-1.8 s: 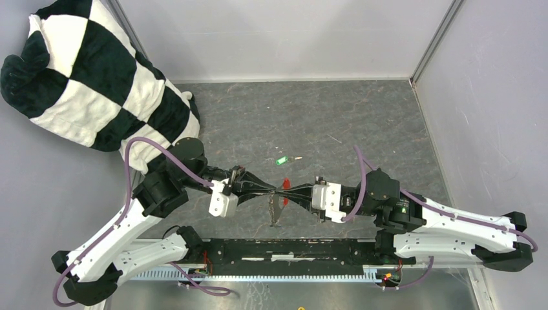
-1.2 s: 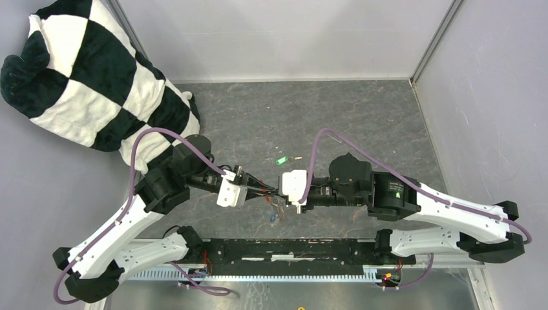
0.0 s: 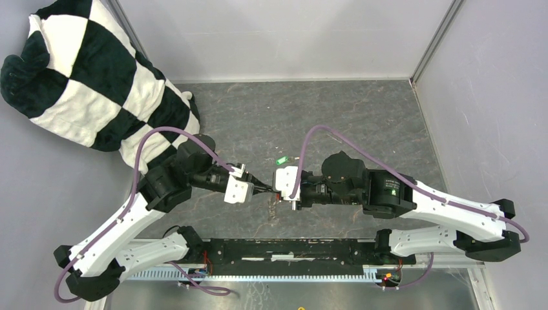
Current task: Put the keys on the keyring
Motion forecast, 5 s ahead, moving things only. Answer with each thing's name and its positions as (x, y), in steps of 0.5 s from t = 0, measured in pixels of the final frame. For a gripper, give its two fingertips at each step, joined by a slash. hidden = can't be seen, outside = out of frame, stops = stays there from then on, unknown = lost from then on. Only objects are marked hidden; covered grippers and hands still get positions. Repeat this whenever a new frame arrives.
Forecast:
keyring holder with red handle: (275, 204) (275, 206) (275, 203) (276, 201) (272, 204) (271, 210) (269, 211) (263, 210) (259, 208) stops
robot's left gripper: (274, 190)/(274, 190) (274, 189)/(274, 189) (274, 189)/(274, 190) (273, 191)/(273, 191) (270, 197)/(270, 197) (272, 199)/(272, 199) (261, 197)/(261, 197) (259, 199)/(259, 199) (255, 200)/(255, 200) stops
robot's right gripper: (272, 190)/(272, 190) (273, 189)/(273, 189) (273, 191)/(273, 191) (273, 194)/(273, 185) (299, 196)/(303, 175) (283, 187)/(294, 161) (297, 153)/(311, 142) (290, 167)/(296, 155) (287, 162)/(290, 154) stops

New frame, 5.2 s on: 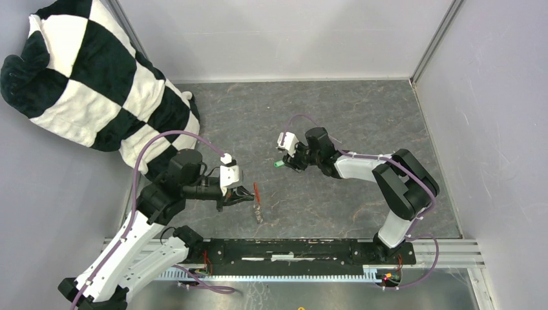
keyring holder with red handle: (258, 204) (258, 205) (258, 205) (258, 205) (258, 206) (258, 207) (261, 203) (264, 193) (266, 188) stops
key with green tag: (285, 163) (285, 163) (285, 163) (286, 162) (287, 170) (288, 182) (283, 188) (273, 188) (269, 187) stops
robot's left gripper: (254, 197)/(254, 197) (255, 198)/(255, 198) (255, 198)/(255, 198) (255, 198)/(255, 198) (255, 199)/(255, 199) (256, 201)/(256, 201) (259, 195)/(259, 195) (263, 182)/(263, 182) stops
robot's right gripper: (286, 164)/(289, 155) (287, 168)/(289, 162) (287, 165)/(288, 161) (286, 162)/(286, 162) (288, 159)/(288, 159) (289, 177)/(289, 177) (284, 190)/(284, 190) (270, 183)/(270, 183) (268, 182)/(268, 182) (267, 179)/(267, 179) (266, 176)/(266, 176)

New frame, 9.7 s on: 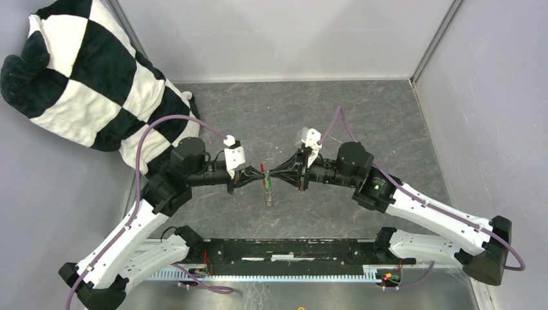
keyring holder with red handle: (266, 186) (266, 185) (267, 185) (267, 184) (267, 184) (266, 184) (266, 185) (266, 186) (264, 199) stops
key with green tag: (268, 181) (268, 182) (268, 181) (270, 180) (271, 179) (271, 180) (271, 181) (276, 181) (293, 190) (298, 188) (301, 186)
robot's left gripper: (265, 175)/(265, 175) (265, 175)/(265, 175) (264, 175)/(264, 175) (264, 175)/(264, 175) (264, 174)/(264, 174) (265, 174)/(265, 174) (265, 174)/(265, 174) (265, 174)/(265, 174) (262, 187)/(262, 187) (261, 194)/(261, 194) (263, 189)/(263, 189)
robot's right gripper: (270, 172)/(270, 172) (270, 172)/(270, 172) (272, 169)/(272, 169) (273, 170)/(273, 170) (273, 170)/(273, 170) (274, 170)/(274, 170) (275, 171)/(275, 171) (278, 175)/(278, 175) (295, 185)/(295, 185) (300, 180)/(300, 180) (302, 182)/(302, 182)

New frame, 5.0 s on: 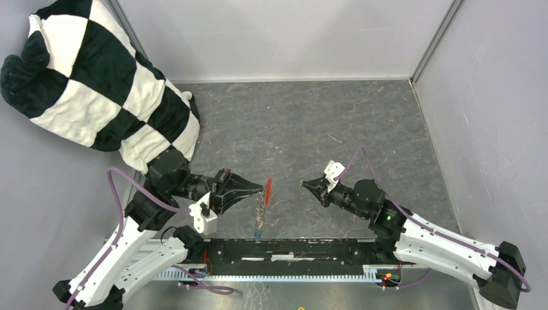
keyring holder with red handle: (264, 203) (267, 198) (270, 194) (273, 189) (278, 184) (278, 184) (277, 183) (276, 180) stops
key with green tag: (301, 186) (304, 193) (307, 200) (310, 207) stops
robot's left gripper: (263, 189)/(263, 189) (265, 185)/(265, 185) (267, 181)/(267, 181) (273, 174)/(273, 174) (278, 170)/(278, 170) (278, 169)/(278, 169) (277, 173)/(277, 173) (273, 174)/(273, 179) (272, 179)/(271, 184) stops
robot's right gripper: (303, 183)/(303, 183) (303, 188)/(303, 188) (303, 197)/(303, 197) (297, 189)/(304, 178) (286, 174)/(290, 156) (280, 177)/(281, 169) (278, 170)/(278, 170) (277, 170)/(277, 170) (280, 176)/(280, 176) (277, 179)/(277, 179) (277, 181)/(277, 181)

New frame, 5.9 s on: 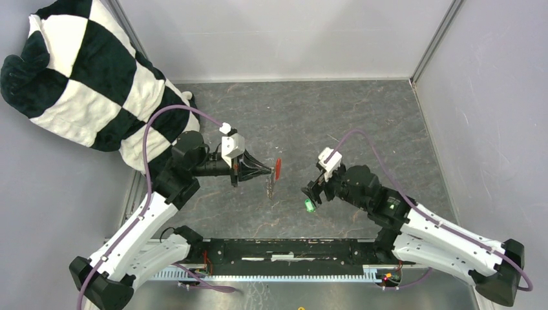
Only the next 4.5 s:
keyring holder with red handle: (273, 177) (271, 182) (268, 187) (265, 190) (263, 192) (263, 191) (263, 190) (261, 188) stops
robot's left gripper: (271, 170)/(271, 170) (264, 180)/(264, 180) (264, 180)/(264, 180) (262, 180)/(262, 180) (262, 181)/(262, 181) (261, 180)/(261, 180) (259, 175)/(259, 175) stops
robot's right gripper: (302, 188)/(318, 169) (313, 213)/(327, 205) (305, 213)/(316, 209) (300, 208)/(309, 204) (301, 205)/(309, 201) (303, 207)/(310, 204) (304, 207)/(310, 204) (302, 205)/(308, 202) (302, 207)/(305, 205) (305, 200)/(305, 200)

